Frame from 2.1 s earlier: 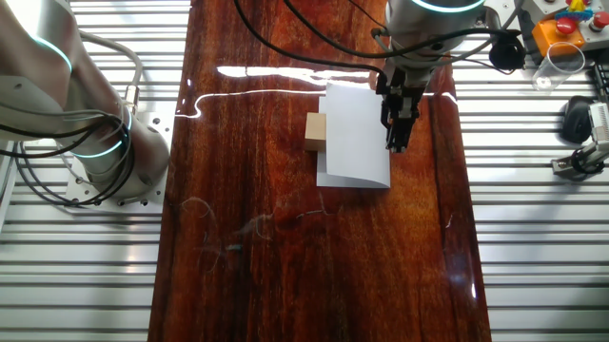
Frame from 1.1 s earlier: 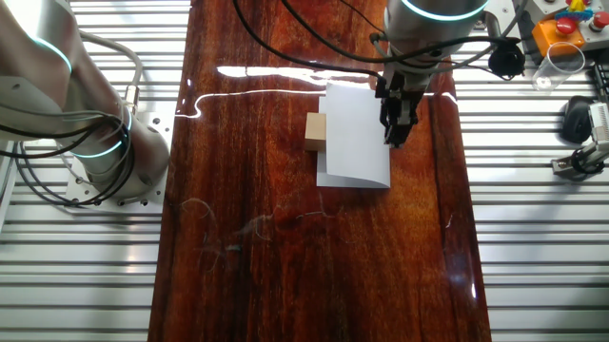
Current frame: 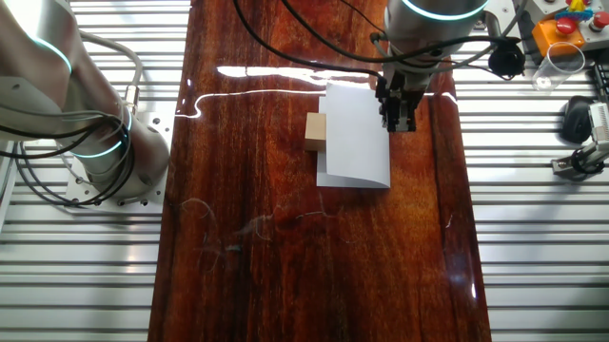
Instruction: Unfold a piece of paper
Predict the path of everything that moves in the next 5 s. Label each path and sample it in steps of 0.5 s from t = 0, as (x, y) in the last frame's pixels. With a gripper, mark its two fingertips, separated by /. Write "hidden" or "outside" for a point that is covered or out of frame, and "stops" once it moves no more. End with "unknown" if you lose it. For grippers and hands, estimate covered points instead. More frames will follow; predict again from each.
gripper: (388, 124)/(388, 124) (388, 124)/(388, 124) (388, 124)/(388, 124) (383, 125)/(383, 125) (383, 124)/(383, 124) (386, 124)/(386, 124) (378, 120)/(378, 120) (360, 112)/(360, 112) (360, 112)/(360, 112) (359, 112)/(359, 112) (353, 121)/(353, 121)

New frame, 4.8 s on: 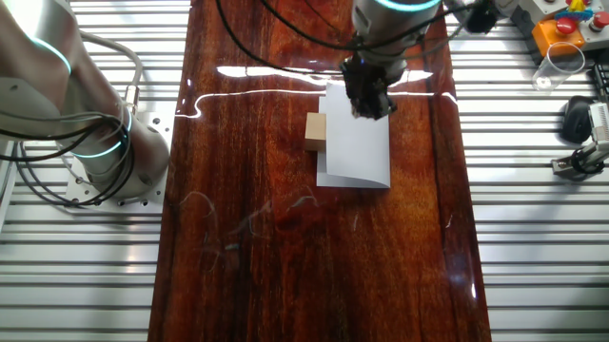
gripper: (358, 114)/(358, 114) (335, 135)/(335, 135) (327, 140)/(327, 140) (326, 141)/(326, 141) (314, 148)/(314, 148) (312, 154)/(312, 154) (311, 155)/(311, 155) (321, 153)/(321, 153) (340, 148)/(340, 148) (362, 144)/(362, 144) (364, 141)/(364, 141)

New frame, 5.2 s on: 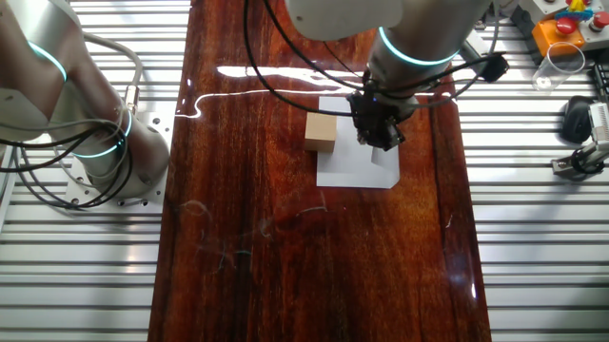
white sheet of paper: (360, 137) (360, 137) (366, 137) (372, 138) (373, 138) (373, 138) (375, 138) (386, 138) stops
gripper: (364, 141)/(364, 141) (364, 141)/(364, 141) (376, 145)/(376, 145) (398, 149)/(398, 149) (405, 147)/(405, 147) (404, 147)/(404, 147) (407, 149)/(407, 149) (428, 152)/(428, 152) (422, 155)/(422, 155) stops

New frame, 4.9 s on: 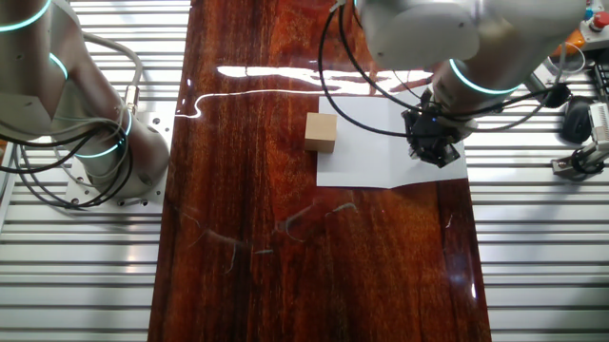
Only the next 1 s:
gripper: (416, 156)/(416, 156) (431, 154)/(431, 154) (428, 160)/(428, 160)

